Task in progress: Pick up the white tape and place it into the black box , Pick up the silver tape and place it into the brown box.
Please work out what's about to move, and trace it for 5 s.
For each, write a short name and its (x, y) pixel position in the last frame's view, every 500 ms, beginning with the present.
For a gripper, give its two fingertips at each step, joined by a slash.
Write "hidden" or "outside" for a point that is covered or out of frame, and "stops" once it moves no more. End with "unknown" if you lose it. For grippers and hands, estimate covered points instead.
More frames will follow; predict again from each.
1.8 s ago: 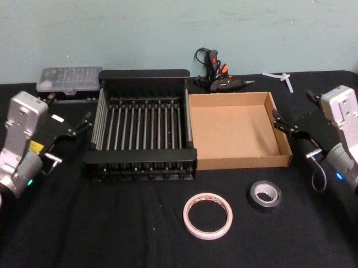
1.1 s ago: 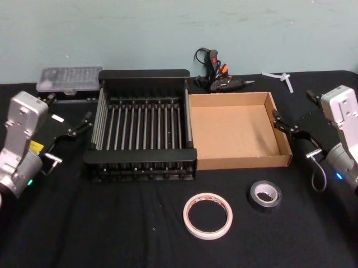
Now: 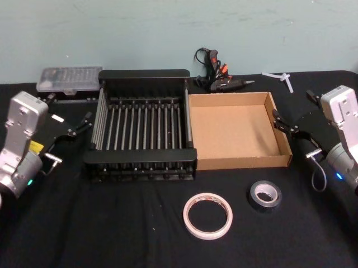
robot's right gripper: (273, 108)/(305, 92) (273, 108)/(305, 92) (273, 108)/(305, 92) (271, 108)/(303, 92) (268, 113)/(299, 98) (263, 127)/(294, 112) (260, 149)/(291, 134) (259, 162)/(289, 147) (260, 176)/(289, 160) (263, 184)/(291, 169) (262, 187)/(291, 173)

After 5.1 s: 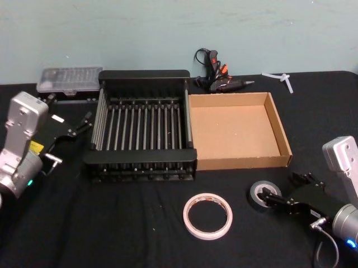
silver tape roll: (265, 197) (265, 197) (265, 197) (270, 195) (270, 194) (269, 181) (263, 159) (255, 136) (248, 114) (244, 112) (241, 116)
robot's right gripper: (263, 187)/(291, 173) (262, 187)/(291, 173) (267, 185)/(285, 175) (274, 182)/(280, 179) (275, 181)/(280, 178) (273, 170)/(277, 167) (269, 140)/(273, 137) (263, 110)/(267, 107) (254, 96)/(259, 94) (247, 102)/(251, 100) (244, 106)/(249, 105)

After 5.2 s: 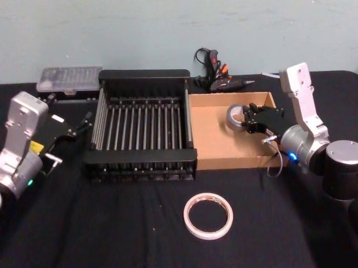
silver tape roll: (239, 118) (247, 123) stops
robot's right gripper: (244, 106)/(249, 104) (238, 107)/(253, 102) (232, 109)/(260, 100) (232, 109)/(260, 100) (232, 109)/(260, 100) (232, 109)/(260, 99) (232, 126)/(260, 111) (231, 153)/(258, 136) (219, 183)/(245, 162) (212, 199)/(237, 176) (211, 205)/(235, 182)

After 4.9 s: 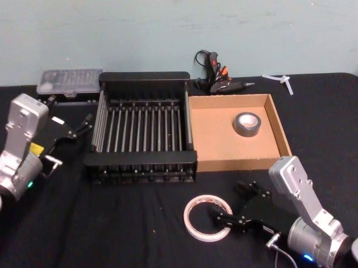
white tape roll: (208, 216) (208, 216) (208, 216) (208, 216) (208, 216) (208, 216) (211, 218) (213, 218) (211, 208) (205, 189) (194, 159)
robot's right gripper: (211, 204)/(236, 182) (209, 208)/(233, 185) (208, 209)/(233, 186) (209, 209)/(233, 186) (209, 209)/(233, 186) (214, 203)/(228, 190) (221, 199)/(224, 196) (221, 199)/(223, 197) (219, 186)/(222, 184) (213, 170)/(216, 167) (204, 135)/(207, 132)

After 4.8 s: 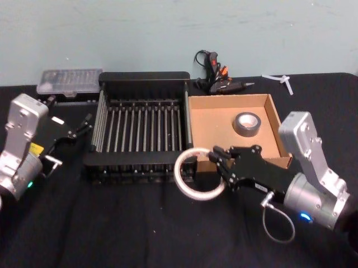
white tape roll: (200, 174) (185, 136) (169, 122) (156, 112) (154, 119) (156, 125) (159, 130) (161, 133) stops
robot's right gripper: (208, 150)/(211, 147) (193, 113)/(196, 111) (177, 91)/(180, 88) (166, 95)/(168, 93) (164, 102)/(167, 100) (162, 102)/(168, 98) (155, 105)/(172, 94) (151, 108)/(177, 92) (152, 104)/(178, 88) (172, 90)/(199, 74) (229, 76)/(261, 66)

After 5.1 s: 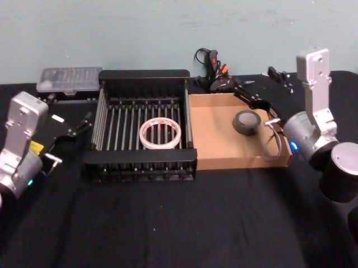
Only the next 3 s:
robot's right gripper: (235, 77)/(267, 68) (251, 97)/(283, 90) (252, 102)/(283, 94) stops

